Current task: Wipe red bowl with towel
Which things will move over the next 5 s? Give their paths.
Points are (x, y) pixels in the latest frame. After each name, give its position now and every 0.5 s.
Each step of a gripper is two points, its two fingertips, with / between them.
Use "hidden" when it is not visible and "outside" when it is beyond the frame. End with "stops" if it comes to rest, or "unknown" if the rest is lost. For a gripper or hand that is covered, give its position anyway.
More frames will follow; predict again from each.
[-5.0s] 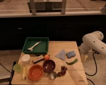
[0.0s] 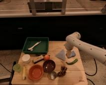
robot's right gripper: (68, 57)/(64, 47) (66, 57)/(63, 48) (66, 57)/(62, 48) (66, 57)/(61, 49) (66, 57)/(61, 49) (67, 58)/(61, 50) (67, 57)/(61, 50) (67, 57)/(61, 50) (68, 58)/(62, 50) stops

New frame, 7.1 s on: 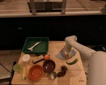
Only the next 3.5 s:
robot's right gripper: (69, 58)/(62, 52) (68, 58)/(61, 51) (67, 58)/(60, 52) (67, 58)/(60, 52) (67, 58)/(60, 51) (66, 58)/(59, 51) (66, 58)/(58, 51) (66, 58)/(59, 52)

